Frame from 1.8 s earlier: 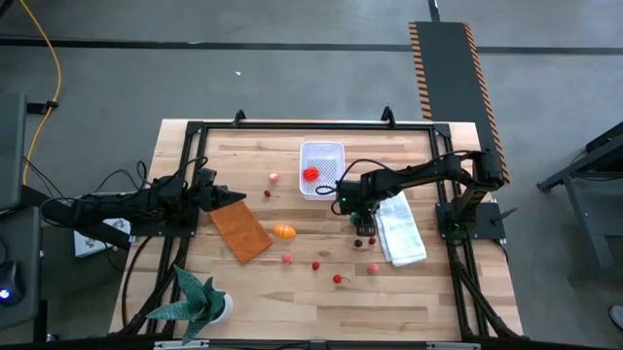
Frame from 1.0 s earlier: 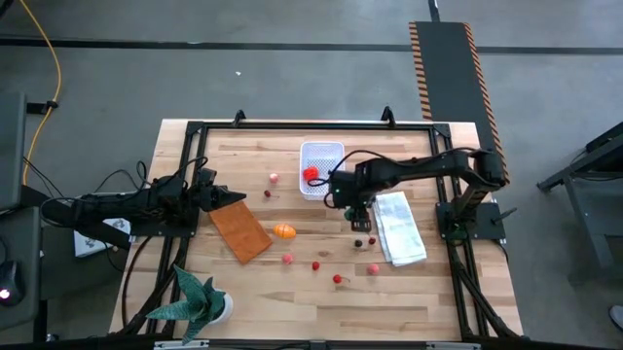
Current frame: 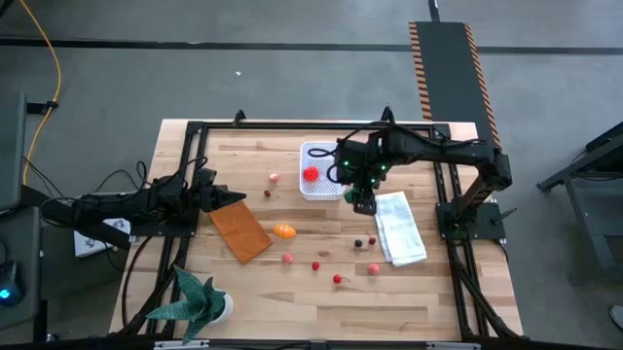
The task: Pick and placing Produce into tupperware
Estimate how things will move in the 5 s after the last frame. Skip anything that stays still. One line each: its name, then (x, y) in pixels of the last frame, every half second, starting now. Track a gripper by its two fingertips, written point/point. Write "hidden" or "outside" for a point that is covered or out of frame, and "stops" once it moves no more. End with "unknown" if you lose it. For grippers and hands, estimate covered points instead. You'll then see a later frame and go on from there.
green toy vegetable: (351, 196) (355, 194) (359, 191) (347, 165) hidden (324, 137) (320, 146) (319, 150) (324, 156) hidden hidden
robot's right gripper: (354, 203)/(355, 190) (359, 201)/(360, 187) (362, 196)/(363, 183) (348, 174)/(351, 160) (332, 147)/(337, 133) (327, 145)/(332, 131) (320, 153)/(324, 141) (319, 156)/(323, 145) (323, 162)/(328, 152) (320, 170)/(325, 161) (320, 175)/(325, 166)

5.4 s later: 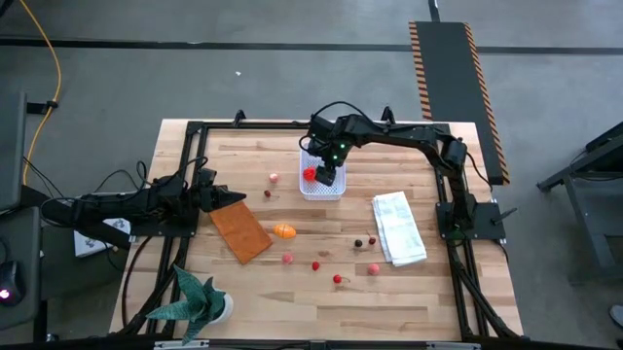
robot's left gripper: (246, 197)/(246, 197) (246, 197)/(246, 197) (246, 197)/(246, 197) (246, 197)/(246, 197) (246, 197)/(246, 197) (246, 197)/(246, 197) (246, 197)/(246, 197) (246, 197)/(246, 197) (245, 202)/(245, 202) (243, 203)/(242, 204) (227, 186)/(223, 191)
robot's right gripper: (320, 178)/(324, 168) (320, 179)/(325, 167) (320, 175)/(324, 162) (339, 176)/(341, 162) (341, 175)/(343, 161) (347, 159)/(351, 144) (365, 157)/(371, 141) (373, 161)/(380, 144) (373, 171)/(381, 154) (371, 192)/(381, 176) (365, 211)/(375, 201)

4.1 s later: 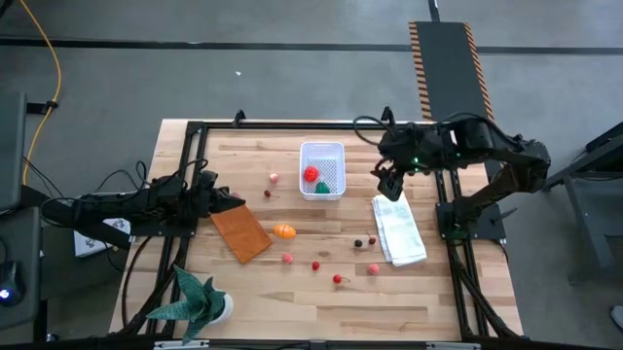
robot's left gripper: (245, 203)/(245, 203) (243, 202)/(241, 203) (226, 184)/(224, 190) (244, 186)/(242, 199) (258, 205)/(255, 218) (268, 213)/(264, 226) (274, 217)/(270, 232) (280, 217)/(276, 235) (284, 219)/(281, 236) stops
robot's right gripper: (373, 173)/(381, 155) (368, 199)/(379, 184) (366, 211)/(376, 200) (373, 210)/(383, 198) (377, 212)/(387, 200) (380, 208)/(390, 197) stops

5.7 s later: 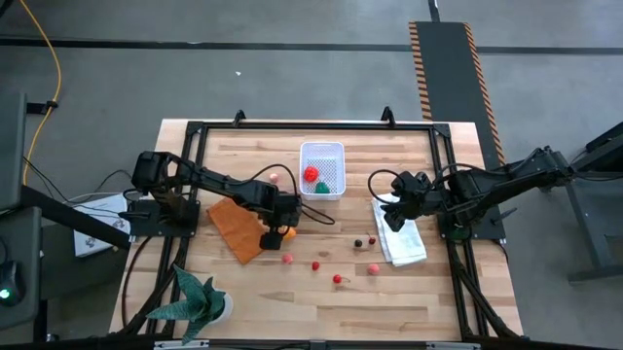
orange toy carrot: (284, 231) (284, 231) (284, 231) (284, 231) (284, 231) (284, 231) (284, 231) (284, 231) (289, 230) (295, 228) (303, 224)
robot's left gripper: (285, 222)/(282, 239) (285, 222)/(282, 238) (285, 221)/(282, 238) (285, 221)/(282, 237) (285, 222)/(281, 239) (285, 221)/(281, 238) (285, 224)/(282, 237) (284, 225)/(282, 236) (283, 224)/(281, 235) (293, 221)/(291, 233) (301, 218)/(299, 230)

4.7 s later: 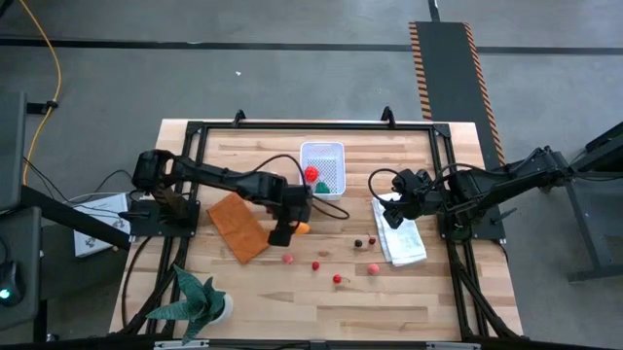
orange toy carrot: (298, 227) (307, 222) (315, 214) (319, 202) (316, 186) (307, 154) (301, 130) (302, 122) (305, 125) (309, 138) (315, 148)
robot's left gripper: (297, 220)/(294, 232) (306, 215)/(303, 227) (314, 206)/(312, 219) (316, 192)/(314, 206) (311, 175)/(310, 190) (301, 142)/(303, 156) (294, 124)/(297, 136) (294, 111)/(297, 122) (301, 124)/(304, 134) (304, 134)/(308, 143) (313, 145)/(316, 154)

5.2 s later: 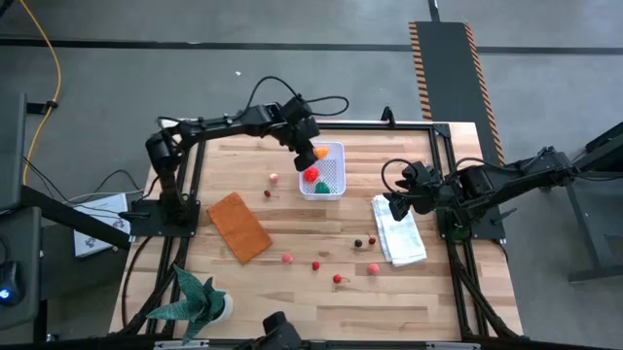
robot's left gripper: (313, 150)/(316, 159) (316, 151)/(320, 160) (316, 153)/(319, 162) (318, 151)/(322, 162) (320, 156)/(324, 166) (322, 151)/(323, 157) (317, 148)/(317, 149) (309, 141)/(309, 141) (279, 141)/(279, 141) (245, 143)/(245, 143) (240, 160)/(240, 161)

